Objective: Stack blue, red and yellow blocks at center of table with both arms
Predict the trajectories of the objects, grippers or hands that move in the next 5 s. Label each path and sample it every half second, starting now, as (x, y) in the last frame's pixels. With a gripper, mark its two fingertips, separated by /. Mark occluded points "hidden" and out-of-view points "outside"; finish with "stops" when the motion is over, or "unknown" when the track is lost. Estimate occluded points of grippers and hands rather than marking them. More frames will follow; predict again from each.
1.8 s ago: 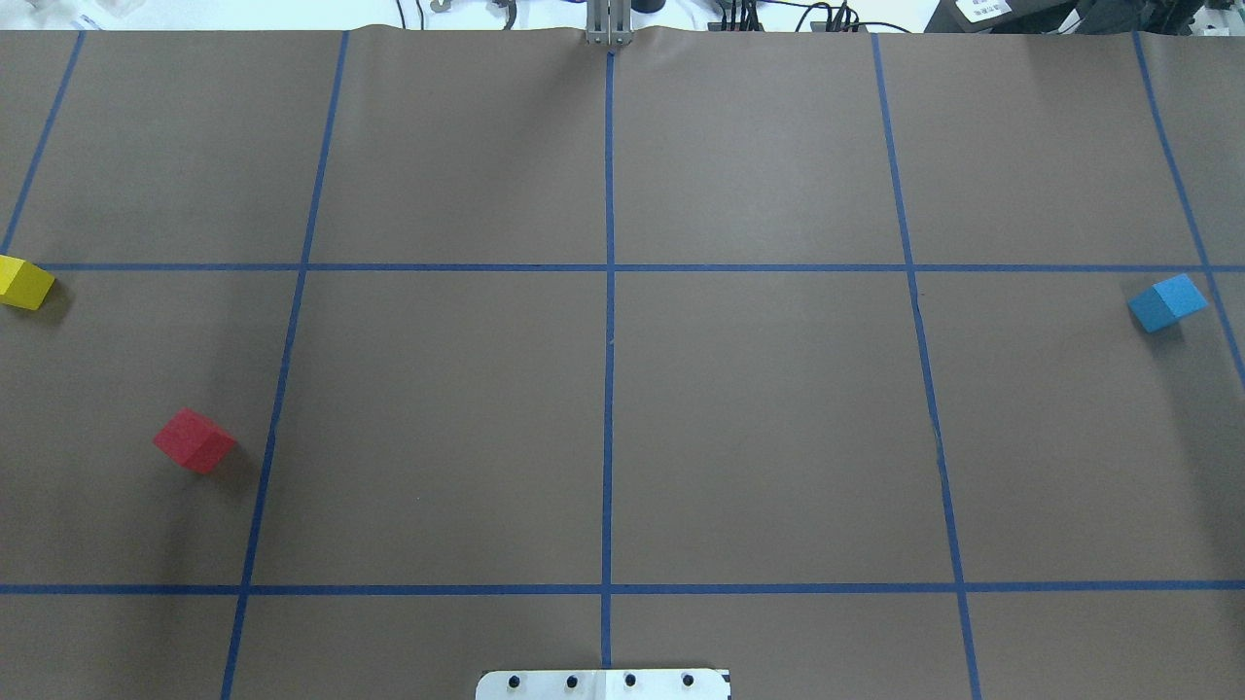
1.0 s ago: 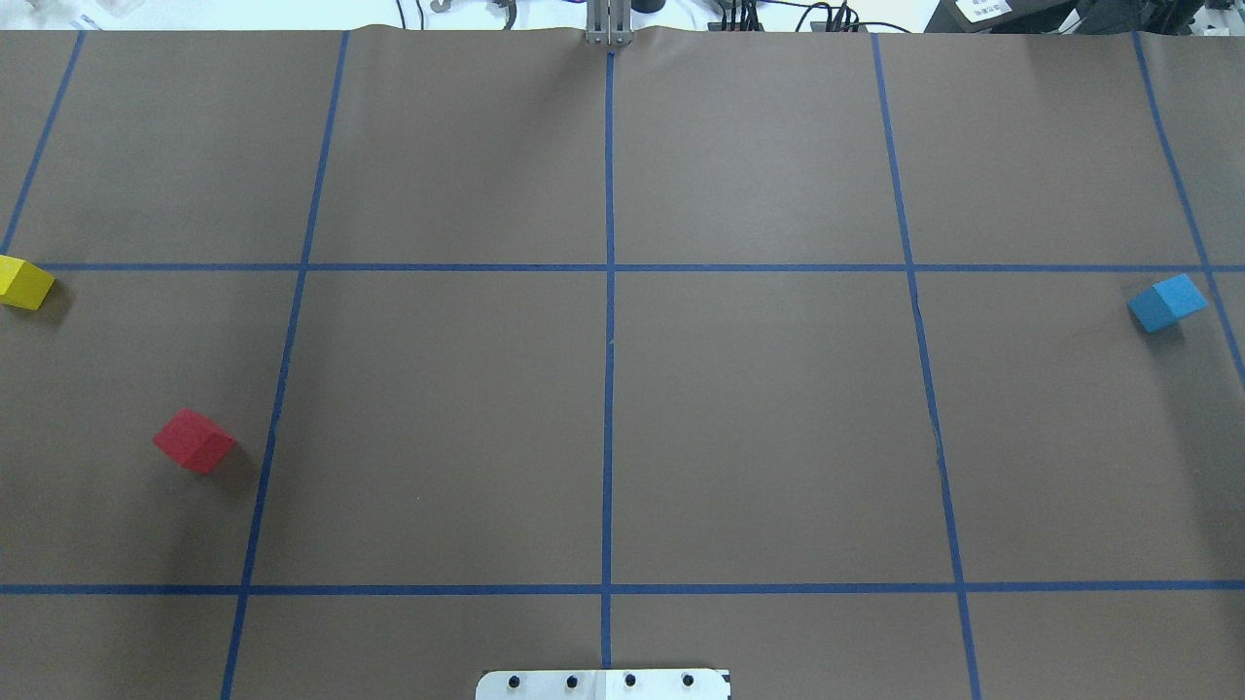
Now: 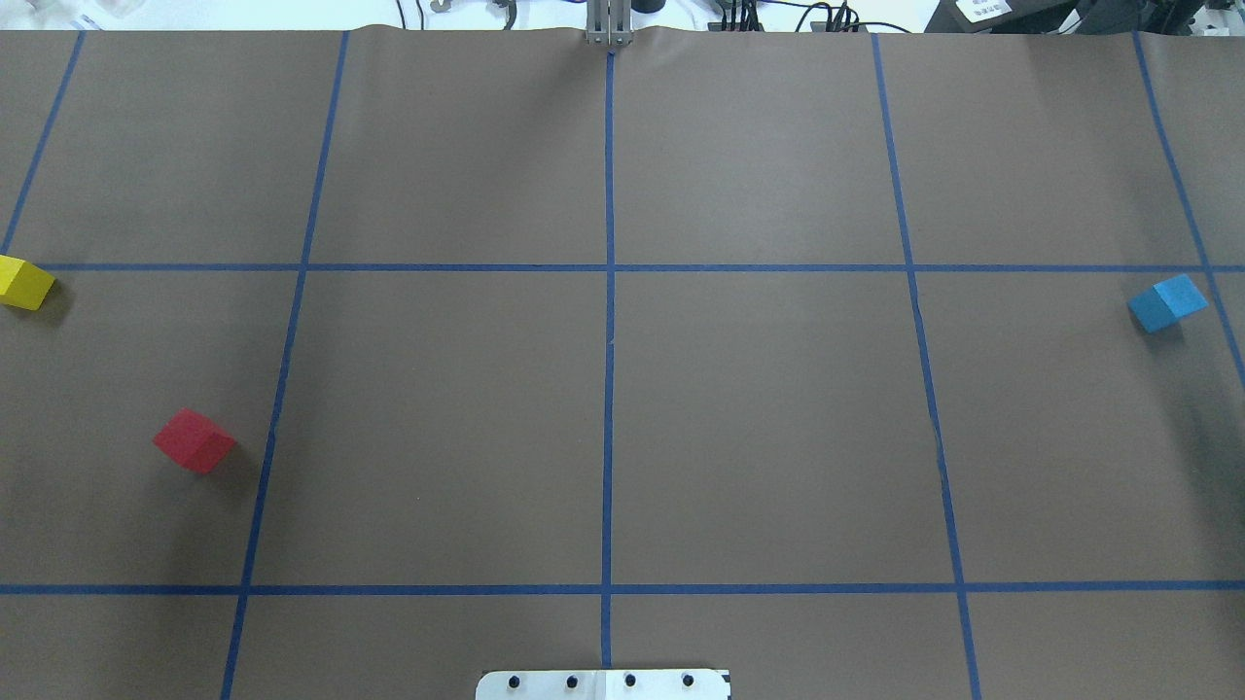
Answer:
blue block: (1167, 303) (1167, 303) (1167, 302) (1165, 300) (1097, 254) (888, 243) (703, 257) (620, 295) (603, 315) stops
robot's right gripper: outside (1168, 308)/(1226, 286) (1150, 311)/(1208, 289) (1144, 316)/(1177, 303) (1077, 267)/(1110, 254) (867, 241)/(903, 237) (669, 263)/(709, 266) (586, 307)/(626, 310) (579, 324)/(619, 326) (572, 318)/(640, 320) (613, 233)/(686, 236)

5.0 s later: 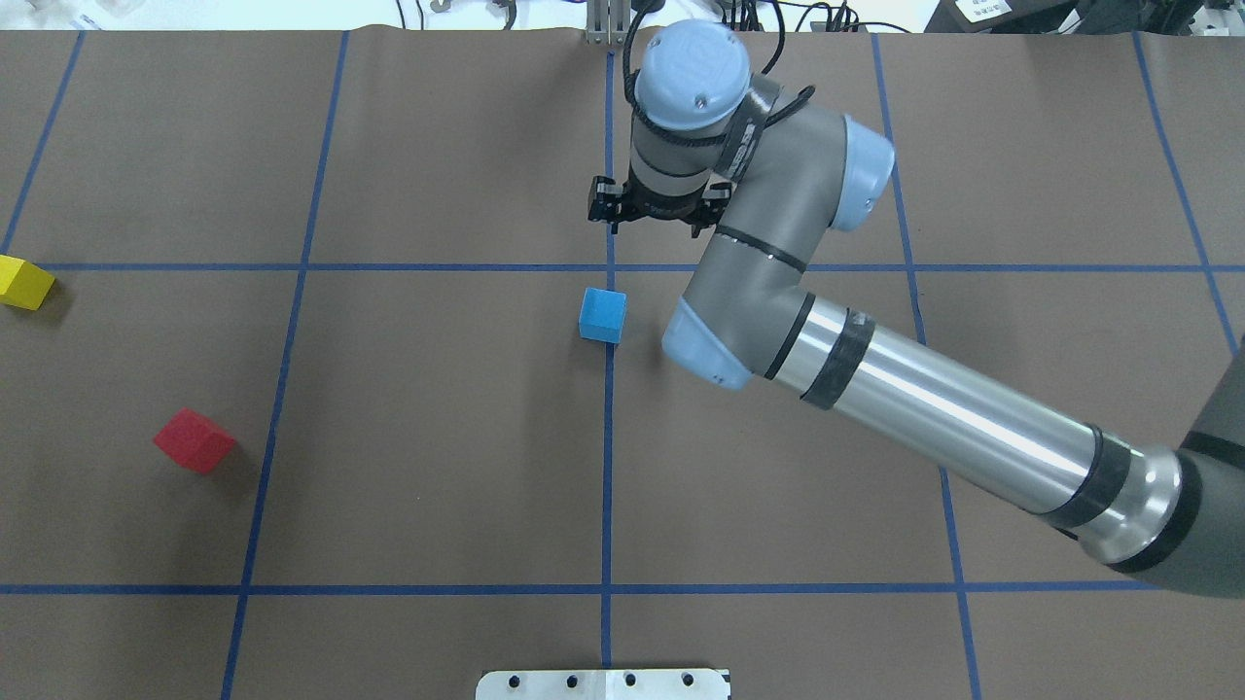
red block: (194, 441) (194, 441) (194, 441) (194, 441) (194, 441) (194, 441) (194, 441) (191, 439) (187, 436) (220, 414) (320, 358)
robot's left gripper: outside outside outside (39, 255)/(92, 288) (134, 335)/(186, 372) (167, 391)/(222, 433) (174, 399)/(226, 442) (174, 400)/(226, 442) (172, 407)/(221, 445) (187, 408)/(218, 431) (231, 366)/(268, 388)
robot's right gripper: (617, 227)/(691, 231) (783, 125)/(861, 121) (1052, 112)/(1126, 93) outside outside outside stops

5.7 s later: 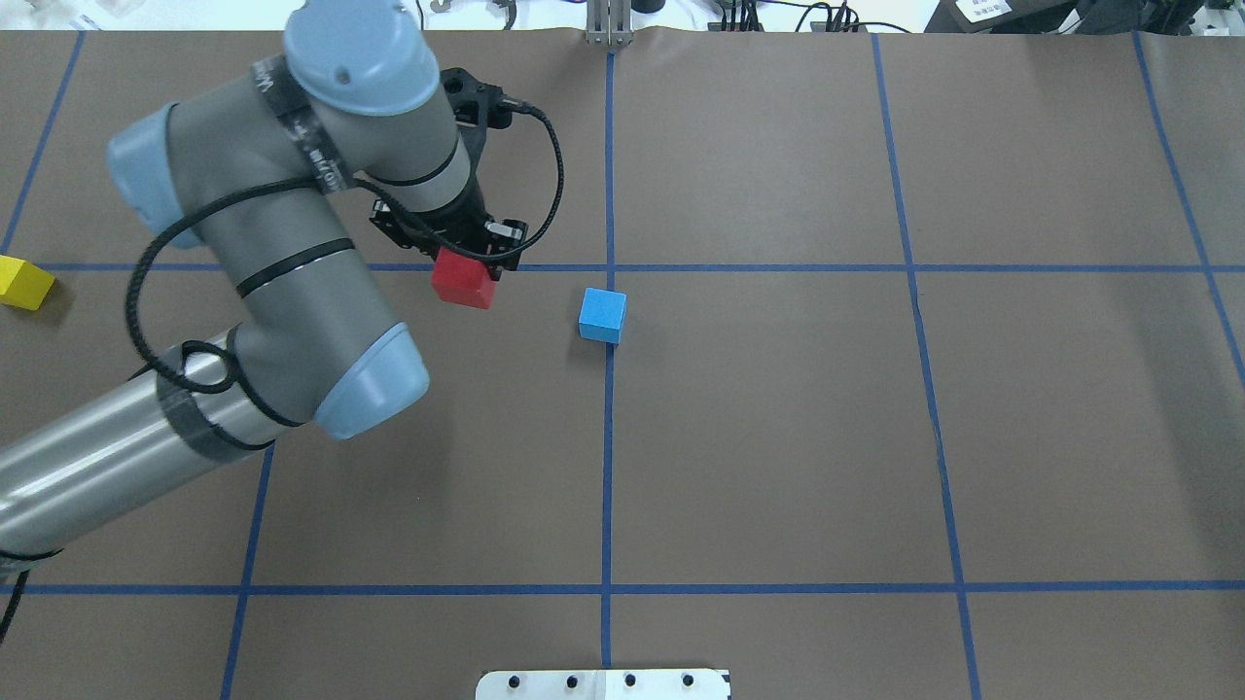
red block: (465, 278) (522, 289) (580, 300) (607, 303) stops
robot's left gripper: (450, 264)/(497, 274) (565, 259)/(610, 267) (591, 287)/(633, 297) (594, 292)/(635, 302) (586, 280)/(627, 290) (583, 282)/(624, 291) (583, 283)/(624, 293) (585, 287)/(625, 297) (586, 291)/(627, 301) (587, 293)/(630, 303) (577, 260)/(648, 278)

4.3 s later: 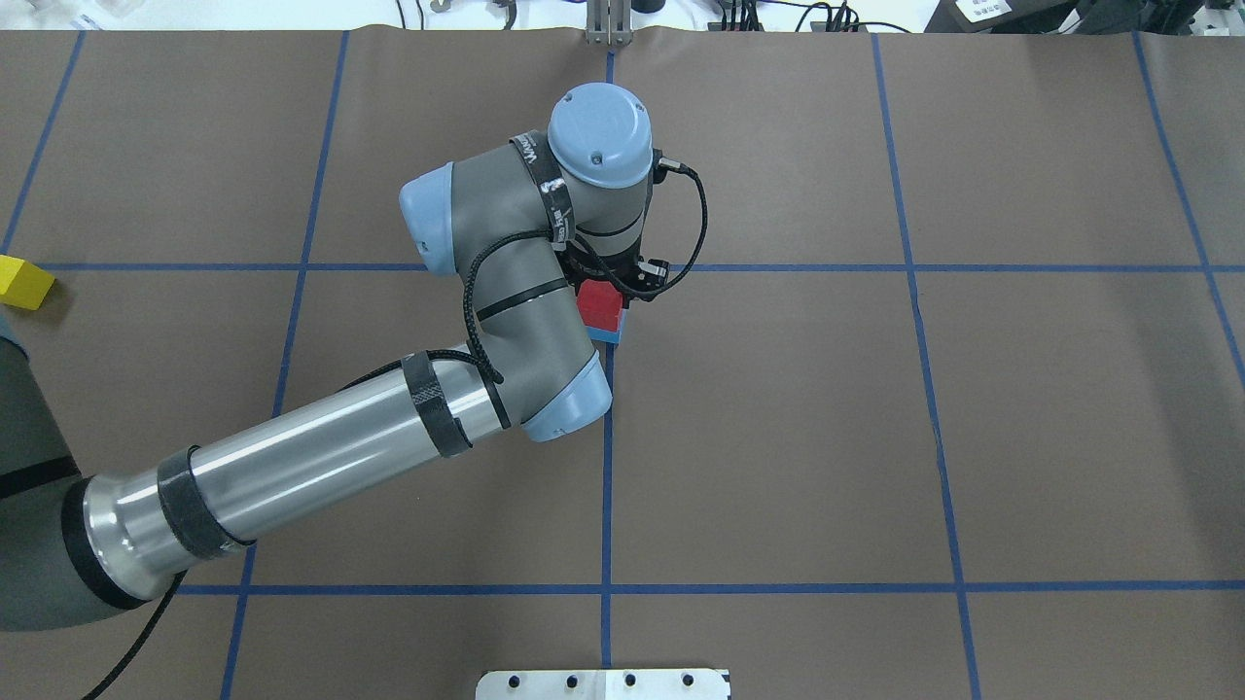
yellow block: (21, 282) (21, 282) (21, 282) (21, 282) (21, 282) (21, 282) (21, 282) (21, 282) (21, 282) (30, 273) (141, 231)
robot's left gripper: (587, 292)/(627, 303) (582, 281)/(646, 298) (513, 206)/(585, 226) (206, 152)/(269, 194) outside outside outside/(5, 273) outside/(33, 285) outside/(43, 293) (17, 277)/(54, 290) (84, 205)/(121, 217)

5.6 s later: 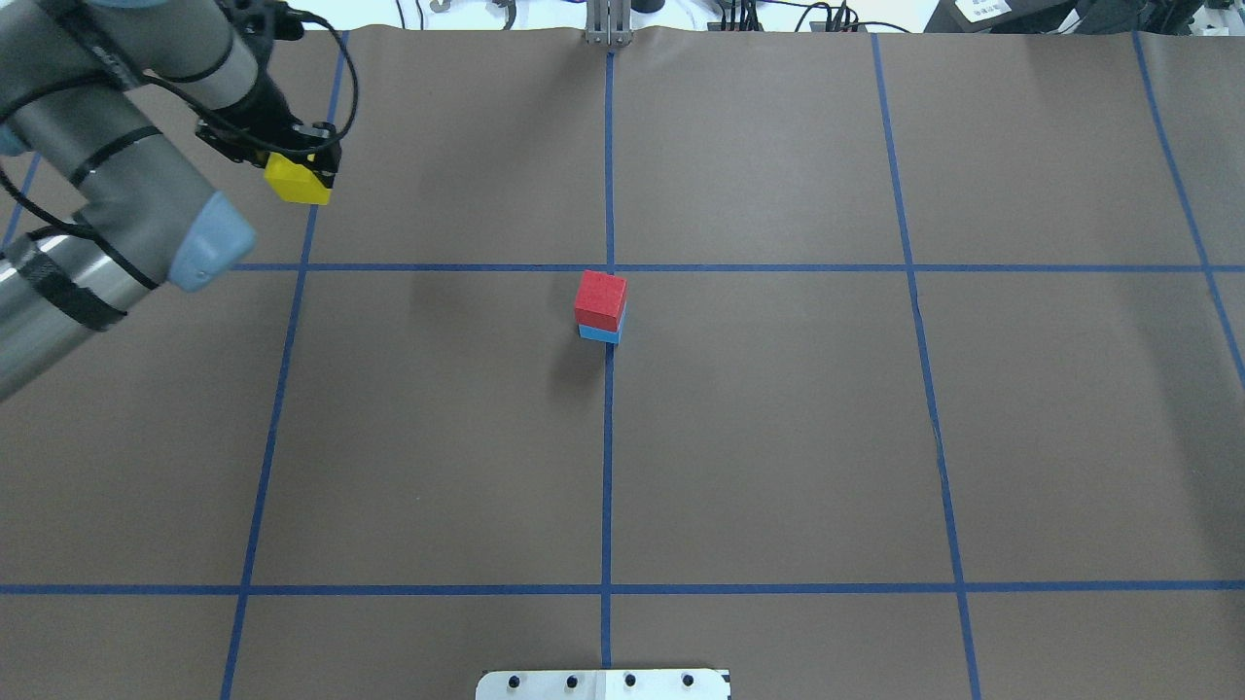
yellow block: (298, 177) (503, 220) (592, 278) stops
robot's left gripper: (295, 181)/(337, 187) (496, 223)/(541, 224) (570, 281)/(616, 284) (577, 285)/(622, 292) (576, 285)/(620, 294) (583, 282)/(627, 291) (577, 281)/(629, 291) (566, 253)/(643, 266) (509, 205)/(595, 218) (218, 149)/(301, 183) outside

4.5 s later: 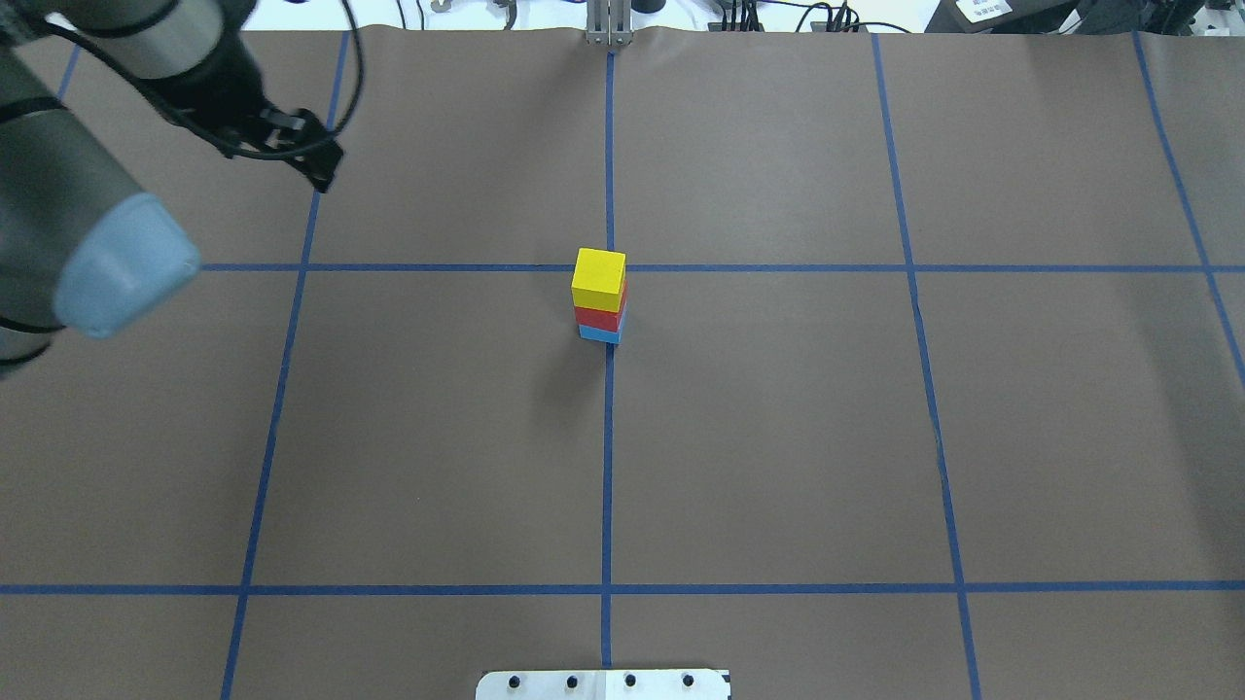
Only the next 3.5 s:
robot's left gripper: (243, 154)/(328, 186) outside outside outside outside stops

